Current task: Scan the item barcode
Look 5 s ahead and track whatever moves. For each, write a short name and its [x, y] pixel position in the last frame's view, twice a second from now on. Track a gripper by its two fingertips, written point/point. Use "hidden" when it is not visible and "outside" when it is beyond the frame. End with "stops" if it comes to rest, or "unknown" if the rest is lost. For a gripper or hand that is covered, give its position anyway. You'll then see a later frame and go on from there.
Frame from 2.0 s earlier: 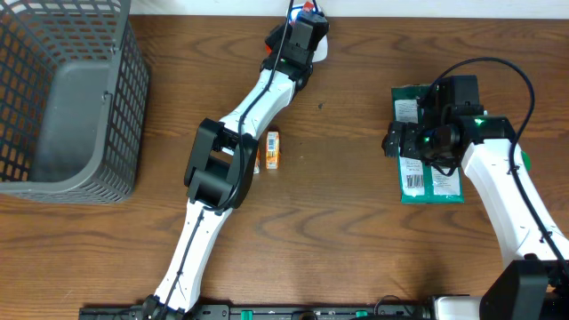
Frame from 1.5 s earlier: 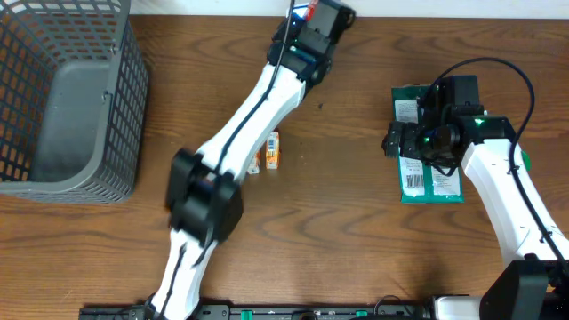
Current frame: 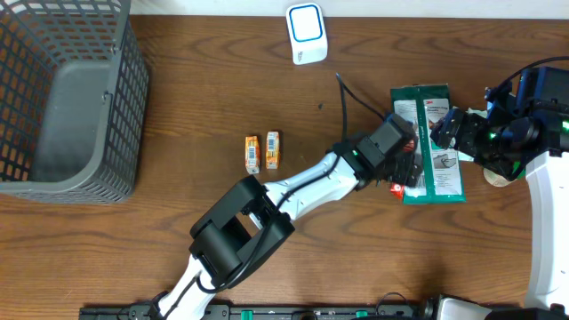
robot's left gripper: [392, 159]/[420, 167] [344, 116]/[378, 119] [247, 122]/[282, 116] [240, 124]/[276, 121] [234, 123]/[271, 123] [225, 120]/[262, 120] [200, 116]/[237, 111] [188, 114]/[225, 107] [172, 113]/[210, 105] stops
robot's right gripper: [434, 133]/[474, 154] [430, 134]/[467, 153] [384, 146]/[398, 148] [391, 170]/[393, 171] [394, 171]/[394, 171] [411, 183]/[411, 183] [378, 148]/[400, 152] [334, 152]/[359, 151] [290, 141]/[316, 138] [264, 145]/[288, 139] [272, 149]/[282, 146]

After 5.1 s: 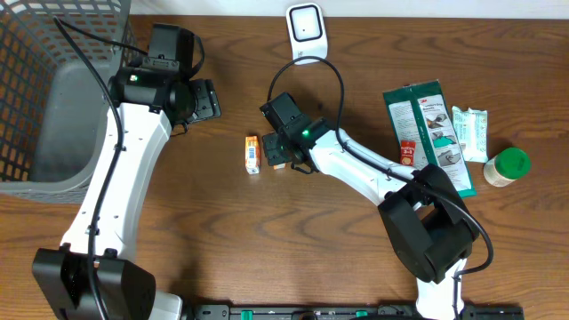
small orange pack: [276, 151] [302, 148] [312, 152] [323, 154] [335, 157] hidden hidden [337, 156] stops
robot's right gripper: [273, 149]/[281, 147] [299, 145]/[303, 144] [310, 148]/[315, 147] [320, 158]/[346, 152] [324, 143]/[355, 135] [299, 159]/[323, 151] [320, 160]/[336, 156] [325, 157]/[337, 155] [328, 159]/[336, 156] [330, 161]/[336, 158] [336, 162]/[336, 162]

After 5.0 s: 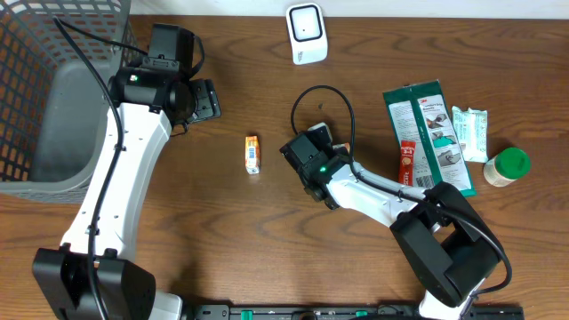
small orange pack: [340, 158] [324, 141] [332, 98] [301, 20] [301, 18] [307, 13] [313, 9] [326, 27] [357, 67] [409, 123] [442, 156]
robot's right gripper: [336, 162]/[336, 162] [324, 142]/[324, 142] [333, 93]/[333, 93] [302, 11]/[302, 11] [307, 13]/[307, 13] [317, 23]/[317, 23] [319, 9]/[319, 9] [323, 15]/[323, 15] [359, 59]/[359, 59] [420, 130]/[420, 130] [435, 146]/[439, 145]

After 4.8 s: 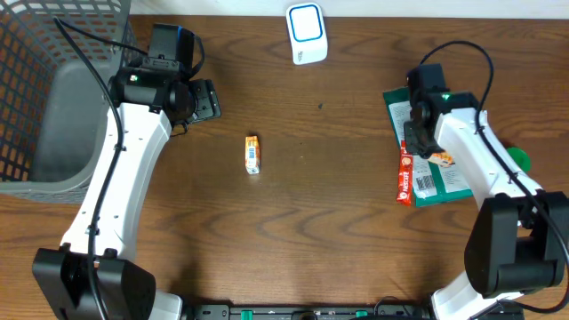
small orange pack: [439, 156] [446, 155] stops
small orange pack: [252, 155] [252, 155] [252, 155] [252, 155] hidden [252, 155] [268, 155] hidden hidden hidden [278, 154]
robot's right gripper: [434, 143]/[434, 143] [424, 152]/[463, 147] [396, 143]/[434, 141] [322, 135]/[346, 135] [254, 159]/[276, 150] [230, 162]/[230, 162] [262, 162]/[262, 162] [262, 153]/[283, 144] [254, 156]/[275, 147] [259, 158]/[279, 147] [259, 161]/[280, 150]

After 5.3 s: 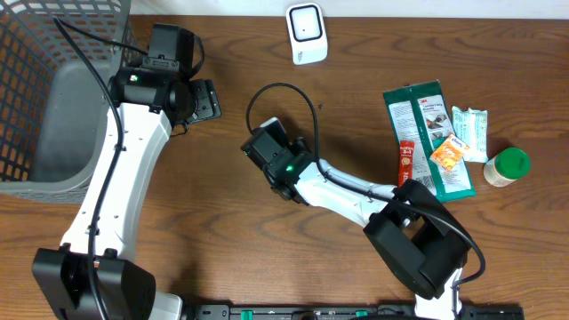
small orange pack: hidden [284, 146] [287, 146] hidden hidden hidden hidden [283, 147] [290, 94] [297, 42] [303, 2]
robot's right gripper: [276, 161]/[298, 148] [278, 163]/[299, 145] [272, 167]/[285, 151] [279, 161]/[289, 145] [282, 159]/[291, 144] [281, 160]/[290, 146] [284, 153]/[284, 153] [288, 152]/[288, 152] [312, 123]/[312, 123] [312, 18]/[312, 18] outside

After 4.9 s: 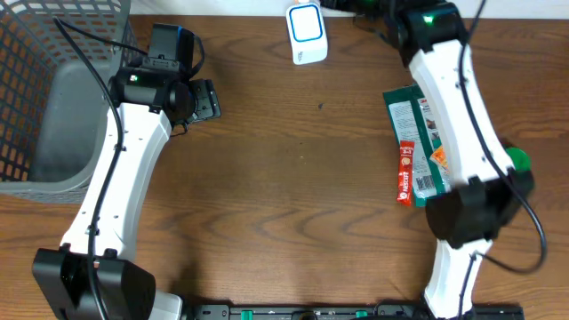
small orange pack: [303, 0] [304, 8] [305, 15] [305, 28] [347, 51] [416, 120] [424, 137] [424, 144] stops
robot's right gripper: outside outside [309, 15]/[309, 15] [310, 23]/[310, 23] [348, 48]/[348, 48] [419, 119]/[419, 119] [413, 144]/[452, 141] [415, 152]/[458, 147] [406, 144]/[449, 142] stops

